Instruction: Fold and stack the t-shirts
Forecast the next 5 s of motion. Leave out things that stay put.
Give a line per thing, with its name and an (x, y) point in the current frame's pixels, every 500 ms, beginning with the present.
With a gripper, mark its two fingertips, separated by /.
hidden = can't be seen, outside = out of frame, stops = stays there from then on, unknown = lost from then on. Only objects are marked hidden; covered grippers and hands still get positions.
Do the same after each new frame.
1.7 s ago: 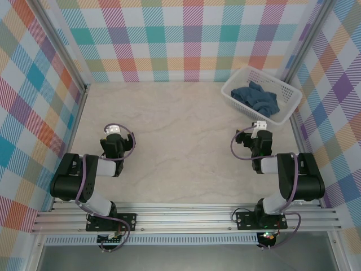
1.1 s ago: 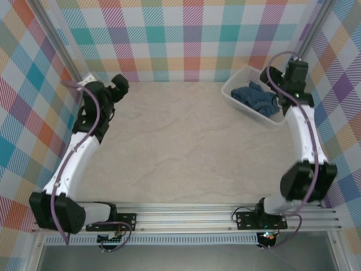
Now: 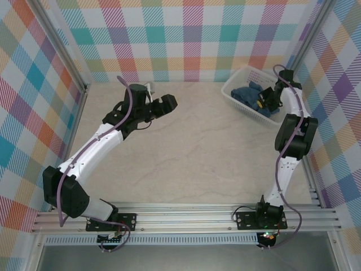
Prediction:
blue t-shirt: (257, 99) (255, 82) (232, 101) (210, 121) (189, 139) (189, 139) (189, 139) (186, 136) (179, 134) (170, 134) (162, 135)
robot's left gripper: (162, 109)/(175, 102) (154, 106)/(169, 99) (118, 105)/(136, 96) (116, 119)/(134, 109) (134, 137)/(149, 127) (180, 140)/(195, 134) (186, 144)/(193, 141) (177, 145)/(177, 145) (152, 136)/(153, 136) (128, 126)/(128, 126) (126, 112)/(126, 112)
robot's right gripper: (260, 104)/(260, 104) (252, 48)/(252, 48) (204, 14)/(204, 14) (160, 112)/(160, 112) (173, 125)/(180, 127) (216, 129)/(223, 133) (220, 129)/(228, 133) (220, 134)/(227, 138) (216, 132)/(225, 136) (214, 130)/(214, 130) (213, 120)/(219, 124)

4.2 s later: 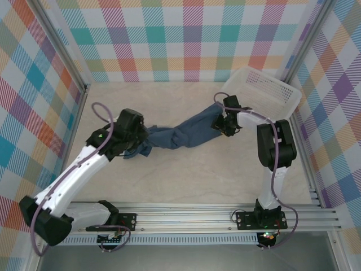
blue t-shirt: (175, 134) (167, 135) (159, 135) (151, 136) (155, 127) (158, 122) (160, 129) (162, 135) (160, 140) (157, 143) (156, 143)
robot's left gripper: (141, 134)/(141, 134) (125, 122)/(125, 122) (127, 112)/(127, 112) (125, 113)/(125, 113) (124, 113)/(124, 113) (110, 95)/(110, 95) (100, 101)/(100, 100) (97, 105)/(97, 105) (107, 112)/(111, 104) (118, 151)/(127, 141) (117, 179)/(124, 170)
robot's right gripper: (214, 128)/(221, 132) (217, 128)/(217, 128) (199, 134)/(207, 139) (198, 138)/(203, 141) (201, 131)/(201, 131) (224, 95)/(224, 95) (240, 101)/(240, 101) (243, 106)/(244, 106) (206, 100)/(214, 105) (209, 147)/(219, 152) (209, 160)/(218, 165)

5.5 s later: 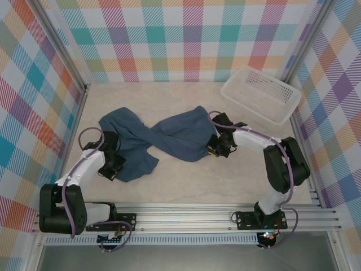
blue t-shirt: (155, 142) (148, 144) (161, 134) (164, 133) (163, 134) (163, 135) (166, 139) (169, 142) (169, 142) (170, 141) (173, 133)
robot's left gripper: (118, 173)/(118, 172) (112, 172)/(112, 172) (112, 169)/(112, 169) (113, 169)/(113, 169) (122, 176)/(124, 174) (125, 181)/(125, 181) (122, 172)/(122, 172) (121, 171)/(122, 171) (119, 176)/(122, 173) (117, 171)/(121, 166) (130, 133)/(130, 133)
robot's right gripper: (211, 153)/(211, 153) (218, 135)/(218, 135) (197, 67)/(198, 69) (208, 109)/(215, 114) (222, 137)/(227, 140) (226, 136)/(226, 136) (231, 144)/(231, 144) (233, 159)/(236, 161) (230, 171)/(235, 173) (233, 166)/(233, 166) (232, 150)/(232, 150)

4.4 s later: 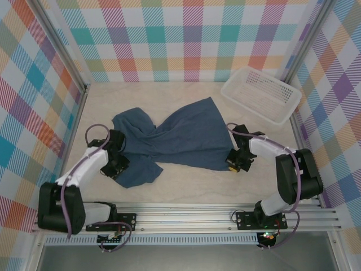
blue t-shirt: (169, 142) (172, 135) (175, 128) (177, 124) (175, 125) (173, 126) (173, 127) (173, 127) (173, 127) (167, 125) (153, 120)
robot's left gripper: (117, 175)/(122, 171) (127, 143)/(127, 143) (121, 136)/(128, 131) (128, 153)/(129, 152) (124, 150)/(124, 150) (128, 162)/(130, 162) (134, 151)/(143, 148) (132, 158)/(141, 153) (135, 154)/(139, 151) (133, 146)/(133, 146) (100, 87)/(100, 87)
robot's right gripper: (232, 169)/(232, 169) (233, 153)/(233, 153) (232, 149)/(232, 149) (232, 151)/(232, 151) (232, 150)/(232, 150) (232, 148)/(232, 148) (232, 148)/(232, 148) (232, 148)/(232, 148) (232, 148)/(232, 148) (231, 144)/(231, 144) (232, 89)/(232, 89)

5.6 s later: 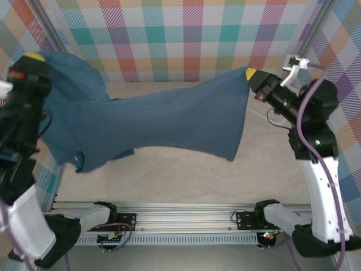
blue t-shirt: (136, 115) (154, 115) (133, 68) (143, 113) (146, 125) (151, 131) (151, 132) (152, 134) (151, 134) (148, 134) (138, 135)
robot's left gripper: (39, 53)/(39, 52) (85, 37)/(85, 36) (51, 17)/(51, 17) (124, 159)/(124, 159) (124, 184)/(124, 184) (135, 185)/(135, 185) (125, 187)/(125, 187) (117, 192)/(125, 182) (111, 147)/(113, 142) (100, 142)/(102, 138) (93, 142)/(96, 136)
robot's right gripper: (248, 70)/(248, 70) (219, 50)/(219, 50) (222, 30)/(222, 30) (210, 122)/(210, 122) (218, 146)/(218, 146) (227, 159)/(228, 159) (228, 158)/(228, 158) (228, 160)/(233, 162) (217, 145)/(223, 148) (205, 136)/(210, 139) (198, 136)/(204, 138)

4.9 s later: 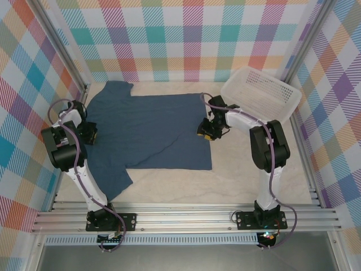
blue t-shirt: (138, 135) (138, 135) (142, 133) (156, 127) (156, 127) (156, 127) (156, 127) (156, 127) (156, 127) (156, 127) (158, 136)
robot's left gripper: (92, 143)/(94, 138) (103, 136)/(106, 129) (115, 154)/(119, 148) (133, 143)/(138, 137) (118, 179)/(126, 171) (123, 192)/(129, 184) (126, 187)/(127, 187) (125, 182)/(125, 182) (125, 182)/(125, 181) (123, 174)/(123, 174) (118, 188)/(118, 188)
robot's right gripper: (199, 135)/(205, 137) (200, 146)/(205, 149) (199, 140)/(203, 142) (214, 130)/(219, 133) (219, 133)/(225, 137) (219, 148)/(225, 152) (221, 151)/(227, 156) (227, 154)/(233, 158) (229, 151)/(231, 153) (231, 151)/(231, 151) (235, 165)/(235, 165)

